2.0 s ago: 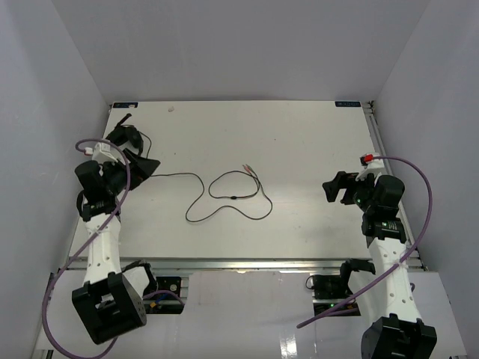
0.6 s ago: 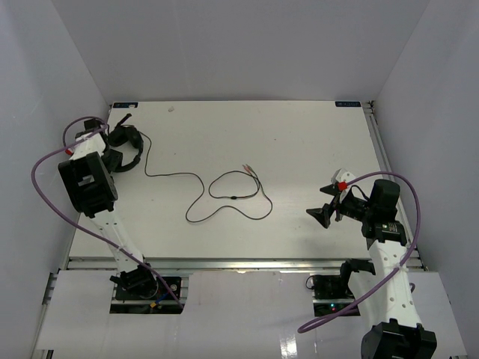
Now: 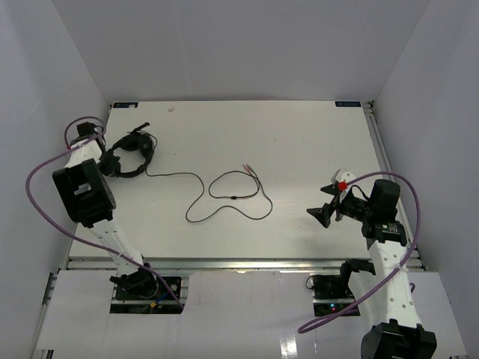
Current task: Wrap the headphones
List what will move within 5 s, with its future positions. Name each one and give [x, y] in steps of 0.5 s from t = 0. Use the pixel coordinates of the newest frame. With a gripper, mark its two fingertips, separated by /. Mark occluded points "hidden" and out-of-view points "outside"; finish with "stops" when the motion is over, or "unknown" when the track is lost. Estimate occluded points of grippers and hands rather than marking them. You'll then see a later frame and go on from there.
black wired headphones: [130, 154] [227, 156] [226, 147] [231, 129] [223, 118] [219, 118] [216, 112] [206, 93] [198, 87] [201, 104] [216, 120]
robot's left gripper: [119, 174]/[120, 173] [199, 152]/[201, 152] [202, 145]/[204, 145] [214, 126]/[215, 125] [211, 118]/[211, 118] [208, 118]/[208, 118] [208, 116]/[208, 116] [186, 98]/[186, 98] [160, 88]/[160, 87] [171, 143]/[173, 142] [181, 162]/[183, 162]
robot's right gripper: [307, 209]/[320, 189] [304, 216]/[311, 189] [294, 189]/[298, 162] [254, 166]/[256, 145] [224, 183]/[225, 160] [235, 197]/[232, 171] [212, 217]/[205, 192] [219, 220]/[219, 219] [237, 214]/[237, 214] [259, 163]/[259, 163] [255, 168]/[255, 167]

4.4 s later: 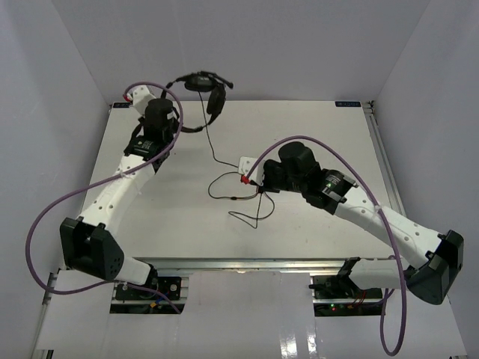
black wired headphones: [197, 100] [212, 116] [227, 131] [239, 143] [243, 138] [241, 153] [235, 176] [234, 187] [245, 200] [256, 187] [264, 122]
robot's left gripper: [169, 118]/[170, 117] [179, 167]/[181, 166] [192, 141]/[194, 140] [211, 154]/[212, 154] [218, 148]/[219, 147] [221, 155]/[222, 155] [202, 172]/[203, 172] [202, 175]/[203, 176] [226, 188]/[228, 189] [230, 168]/[232, 168] [240, 107]/[241, 107]
robot's right gripper: [253, 177]/[253, 176] [257, 158]/[257, 158] [253, 189]/[253, 189] [251, 187]/[251, 187] [248, 195]/[248, 194] [253, 181]/[253, 181] [276, 151]/[276, 151] [281, 143]/[281, 142] [276, 140]/[276, 140] [269, 169]/[269, 169] [249, 181]/[249, 180]

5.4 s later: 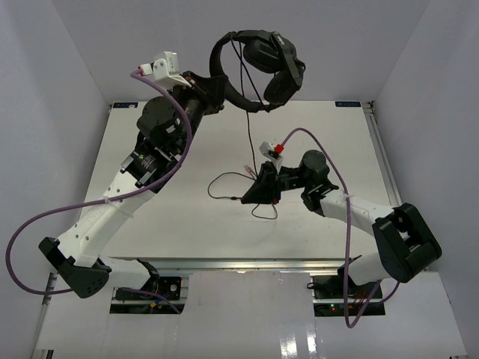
black wired headphones: [260, 70] [232, 70] [213, 73] [208, 77] [210, 84] [211, 113] [213, 129] [223, 116] [225, 111] [231, 138] [240, 180]
robot's left gripper: [223, 76]/[225, 76] [186, 81]/[188, 81] [177, 88]/[179, 87] [165, 93]/[167, 92] [178, 87]/[180, 87] [170, 131]/[171, 131] [176, 139]/[178, 139] [194, 129]/[195, 128] [198, 127]/[200, 126] [194, 140]/[195, 139] [212, 176]/[213, 176]
robot's right gripper: [241, 200]/[240, 199] [248, 202]/[248, 202] [255, 197]/[255, 197] [264, 187]/[264, 187] [260, 194]/[260, 194] [270, 168]/[270, 167] [268, 174]/[268, 174] [265, 186]/[265, 186] [263, 199]/[263, 198] [265, 179]/[265, 179] [268, 158]/[268, 158]

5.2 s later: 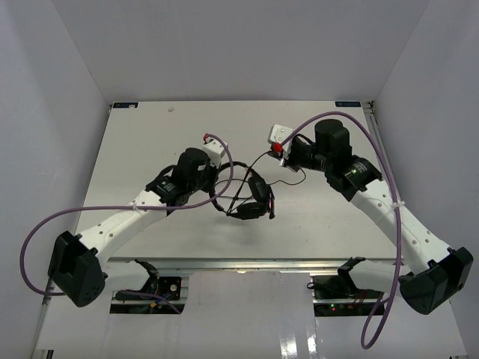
black wired headphones: [243, 193] [253, 196] [273, 131] [256, 149] [238, 166] [246, 164] [259, 149] [254, 82] [235, 120] [242, 180] [245, 193]
robot's left gripper: [216, 177]/[218, 178] [229, 177]/[230, 178] [241, 114]/[243, 114] [197, 72]/[199, 71] [195, 134]/[196, 135] [222, 164]/[224, 166] [229, 140]/[230, 141] [217, 83]/[219, 82] [197, 120]/[199, 120] [213, 161]/[215, 162] [227, 168]/[228, 169]
robot's right gripper: [268, 153]/[268, 153] [268, 161]/[268, 161] [255, 178]/[255, 177] [251, 196]/[251, 196] [258, 164]/[258, 164] [271, 147]/[272, 147] [267, 156]/[267, 156] [256, 187]/[256, 187] [255, 186]/[255, 186] [264, 172]/[264, 172] [262, 169]/[262, 169]

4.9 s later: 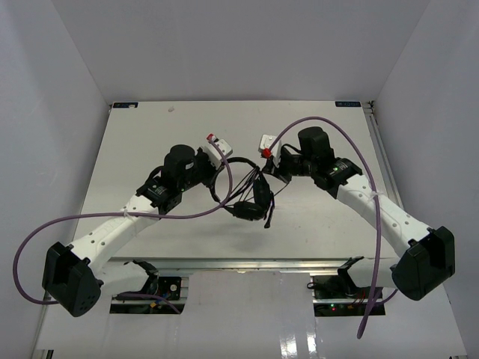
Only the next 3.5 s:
black wired headphones: [244, 192] [251, 198] [256, 198] [257, 187] [251, 179] [239, 164] [236, 158] [234, 159]
robot's left gripper: [225, 166]/[226, 167] [233, 171]/[234, 172] [239, 171]/[240, 172] [232, 167]/[233, 167] [225, 184]/[227, 183] [210, 179]/[211, 179] [208, 172]/[217, 165] [185, 170]/[210, 167]
robot's right gripper: [262, 170]/[262, 170] [262, 165]/[262, 164] [262, 165]/[262, 165] [259, 173]/[259, 172] [254, 184]/[254, 183] [254, 191]/[255, 191] [264, 186]/[269, 179] [293, 183]/[311, 170]

